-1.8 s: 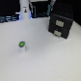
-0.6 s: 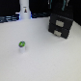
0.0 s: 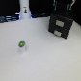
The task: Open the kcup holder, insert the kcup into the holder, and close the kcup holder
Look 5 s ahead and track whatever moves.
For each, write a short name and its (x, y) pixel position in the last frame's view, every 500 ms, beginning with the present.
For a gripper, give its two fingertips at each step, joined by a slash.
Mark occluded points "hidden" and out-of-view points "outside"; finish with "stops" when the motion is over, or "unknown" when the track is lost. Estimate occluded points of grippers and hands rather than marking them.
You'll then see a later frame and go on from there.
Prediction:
black k-cup holder drawer with silver handle: (62, 18) (62, 18) (62, 18) (62, 18) (62, 18) (62, 18) (61, 19) (61, 21) (60, 24) (60, 28) (59, 30)
white gripper with teal finger pads: (55, 10)/(67, 13) (56, 14)/(67, 18) (56, 18)/(66, 22) (56, 22)/(65, 26) (55, 24)/(65, 27) (56, 24)/(64, 27) (56, 25)/(63, 28) (54, 29)/(63, 32) (53, 32)/(62, 35) (52, 36)/(61, 40) (50, 40)/(60, 43)

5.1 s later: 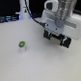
white k-cup with green lid: (22, 47) (22, 47) (22, 47) (22, 47) (22, 47) (22, 47) (22, 47) (22, 47) (22, 47) (23, 45) (24, 43)
white gripper with teal finger pads: (50, 40)/(60, 44) (50, 38)/(62, 45) (45, 35)/(57, 43) (40, 30)/(49, 42) (35, 31)/(41, 43) (31, 32)/(32, 44) (24, 36)/(24, 49) (22, 41)/(21, 53) (22, 43)/(21, 54) (23, 42)/(22, 51) (23, 40)/(22, 48)

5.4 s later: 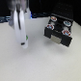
white k-cup with green lid: (25, 42) (32, 29) (41, 23) (47, 21) (52, 18) (57, 17) (58, 19) (58, 20) (58, 19) (59, 19) (60, 21)
white gripper with teal finger pads: (24, 38)/(23, 45) (29, 26)/(31, 30) (38, 18)/(42, 23) (43, 17)/(48, 20) (49, 15)/(55, 18) (54, 14)/(60, 16) (55, 16)/(62, 17) (55, 16)/(61, 18) (55, 16)/(62, 18) (56, 15)/(63, 17) (57, 17)/(64, 19)

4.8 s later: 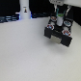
white k-cup with green lid: (60, 20) (59, 24) (59, 27) (59, 27) (59, 27) (59, 27) (59, 27) hidden hidden hidden hidden
black k-cup holder drawer with silver handle: (59, 30) (59, 30) (59, 29) (59, 29) (59, 29) (59, 29) (59, 29) (59, 29) (59, 28) (60, 25) (61, 22)
white gripper with teal finger pads: (57, 16)/(64, 17) (56, 20)/(63, 22) (56, 23)/(63, 26) (55, 22)/(66, 25) (53, 22)/(67, 26) (50, 25)/(65, 30) (49, 34)/(63, 40) (50, 40)/(64, 45) (51, 40)/(64, 43) (55, 38)/(67, 39) (57, 35)/(69, 36)

